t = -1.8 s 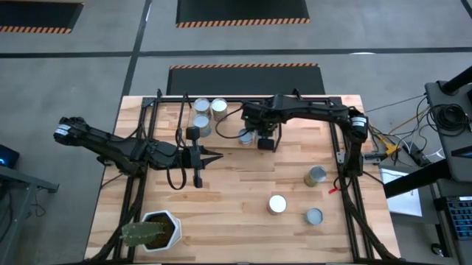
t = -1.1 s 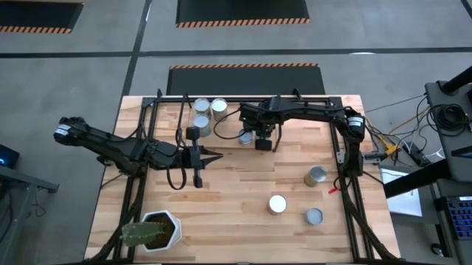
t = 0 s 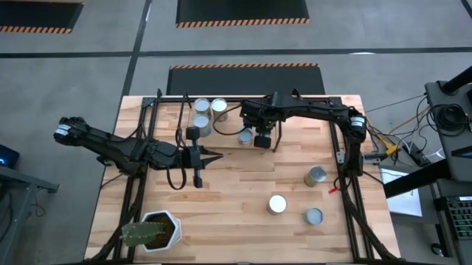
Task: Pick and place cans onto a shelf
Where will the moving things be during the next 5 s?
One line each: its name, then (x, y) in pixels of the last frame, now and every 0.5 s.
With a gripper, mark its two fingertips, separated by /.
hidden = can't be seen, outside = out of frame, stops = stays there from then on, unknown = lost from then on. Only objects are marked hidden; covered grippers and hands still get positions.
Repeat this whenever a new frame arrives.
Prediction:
orange-labelled tall can: (277, 205) (277, 205) (277, 205) (277, 205) (277, 205) (277, 205) (272, 203) (268, 201) (263, 199) (242, 165) (228, 133)
robot's left gripper: (223, 155)/(223, 155) (223, 155)/(223, 155) (223, 155)/(223, 155) (223, 155)/(223, 155) (223, 155)/(223, 155) (223, 155)/(223, 155) (223, 155)/(223, 155) (223, 154)/(223, 154) (223, 161)/(223, 161) (210, 158)/(210, 158) (194, 150)/(194, 150)
robot's right gripper: (260, 129)/(260, 129) (261, 147)/(261, 147) (273, 190)/(273, 190) (278, 205)/(278, 204) (278, 212)/(277, 197) (281, 218)/(279, 197) (283, 214)/(281, 194) (277, 212)/(277, 196) (266, 207)/(266, 189) (246, 168)/(249, 152) (226, 138)/(230, 123)

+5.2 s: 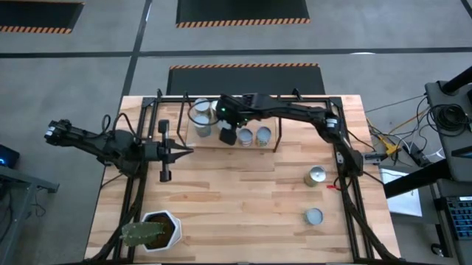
robot's right gripper: (224, 132)/(229, 119) (221, 128)/(228, 117) (219, 128)/(228, 116) (229, 125)/(230, 118) (220, 121)/(220, 121) (220, 121)/(220, 121) (220, 121)/(220, 121) (226, 117)/(226, 117) (234, 113)/(234, 113) (233, 116)/(233, 116) (233, 123)/(233, 123)

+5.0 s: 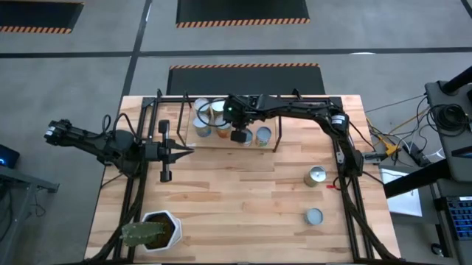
robot's right gripper: (233, 123)/(233, 123) (225, 130)/(225, 130) (215, 125)/(215, 125) (216, 124)/(216, 124) (217, 122)/(217, 122) (216, 122)/(216, 122) (246, 175)/(246, 175) (306, 201)/(306, 201) (318, 173)/(319, 172) (313, 176)/(325, 169) (312, 177)/(327, 168)

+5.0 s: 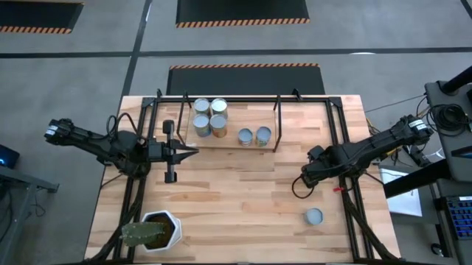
green-labelled tall can: hidden hidden hidden hidden (284, 160) (271, 156) (251, 148) (231, 142) (224, 140) stops
robot's right gripper: (312, 177)/(327, 168) (309, 175)/(324, 166) (310, 175)/(325, 167) (308, 177)/(319, 170) (292, 167)/(303, 158) (272, 163)/(280, 149) (251, 161)/(256, 146) (227, 149)/(230, 135) (220, 146)/(223, 132) stops

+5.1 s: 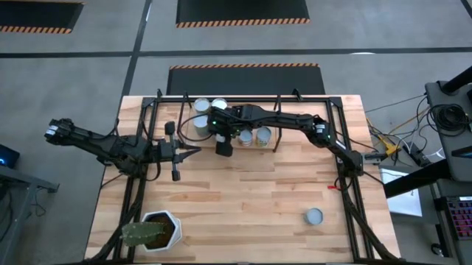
green-labelled tall can: (222, 140) (223, 139) (223, 140) (223, 140) (224, 154) (226, 187) (225, 194) stops
robot's left gripper: (201, 148)/(201, 148) (202, 149)/(202, 149) (202, 149)/(202, 149) (202, 149)/(202, 149) (202, 149)/(202, 149) (202, 149)/(202, 149) (209, 155)/(209, 155) (217, 166)/(217, 166) stops
robot's right gripper: (219, 145)/(222, 129) (220, 142)/(224, 127) (232, 150)/(233, 145) (234, 138)/(235, 138) (234, 132)/(234, 131) (239, 146)/(239, 145) (237, 188)/(236, 188) (235, 187)/(235, 186) (238, 192)/(231, 181) (246, 193)/(234, 183) (235, 196)/(223, 187)

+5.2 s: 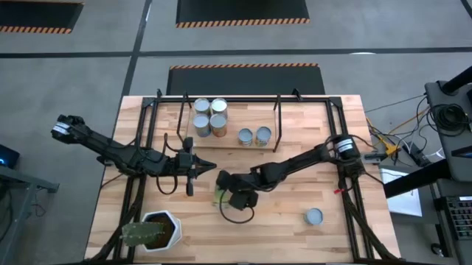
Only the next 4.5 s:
green-labelled tall can: (223, 194) (222, 194) (222, 183) (221, 165) (228, 160) (235, 156) (235, 156) (235, 156) (231, 154) (226, 149)
robot's left gripper: (217, 165)/(217, 165) (217, 166)/(217, 166) (214, 162)/(214, 162) (212, 156)/(212, 156) (211, 156)/(211, 158) (224, 153)/(227, 173) (225, 145)/(233, 166) (229, 145)/(238, 164) (230, 146)/(237, 161) (212, 135)/(223, 146)
robot's right gripper: (230, 198)/(218, 189) (226, 198)/(215, 189) (234, 193)/(225, 181) (215, 155)/(221, 141) (216, 156)/(224, 143) (227, 158)/(236, 146) (227, 159)/(236, 146) (227, 159)/(236, 146) (225, 162)/(235, 147) (229, 160)/(241, 145)

